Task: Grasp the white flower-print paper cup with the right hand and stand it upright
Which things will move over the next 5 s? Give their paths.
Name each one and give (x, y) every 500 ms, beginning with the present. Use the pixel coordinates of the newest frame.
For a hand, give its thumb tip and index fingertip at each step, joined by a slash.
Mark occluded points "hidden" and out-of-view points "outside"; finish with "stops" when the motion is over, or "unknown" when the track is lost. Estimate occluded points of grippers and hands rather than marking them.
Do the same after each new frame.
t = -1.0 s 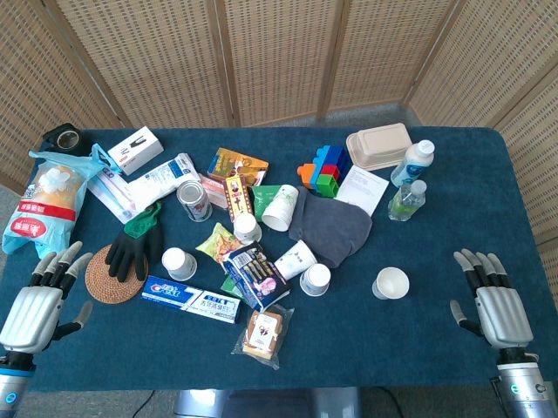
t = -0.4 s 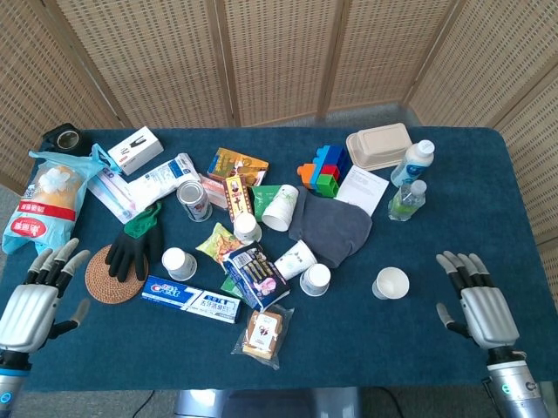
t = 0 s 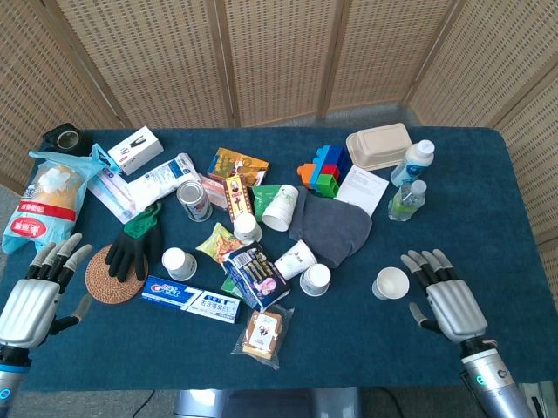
white flower-print paper cup: (391, 284) (391, 284) (391, 284) (391, 284) (390, 281) (388, 280) (384, 274) (383, 274) (393, 275) stops
right robot hand: (412, 304)/(403, 256) (396, 305)/(383, 260) (391, 306)/(379, 262) (389, 302)/(376, 259) (390, 296)/(379, 260) (389, 292)/(379, 264) (387, 285)/(378, 256) (388, 283)/(381, 254) (393, 284)/(392, 247) (405, 285)/(403, 243) (405, 292)/(394, 250)

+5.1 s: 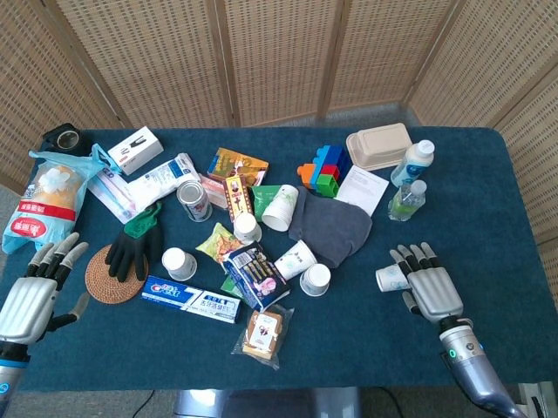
white flower-print paper cup: (398, 276) (398, 276) (398, 276) (398, 275) (397, 273) (388, 270) (379, 274) (378, 279) (385, 279) stops
left robot hand: (86, 294)/(87, 244) (85, 293)/(85, 244) (85, 294)/(85, 244) (83, 294)/(83, 245) (82, 295)/(81, 245) (82, 295)/(82, 246) (81, 295)/(81, 246) (79, 296)/(78, 246) (78, 296)/(78, 245) (75, 299)/(74, 248) (71, 305)/(69, 254)
right robot hand: (405, 293)/(391, 252) (402, 294)/(386, 253) (402, 294)/(385, 256) (398, 291)/(384, 259) (394, 287)/(384, 261) (387, 283)/(378, 258) (378, 285)/(370, 258) (378, 289)/(369, 262) (387, 284)/(380, 251) (408, 270)/(405, 230) (441, 263)/(441, 220)

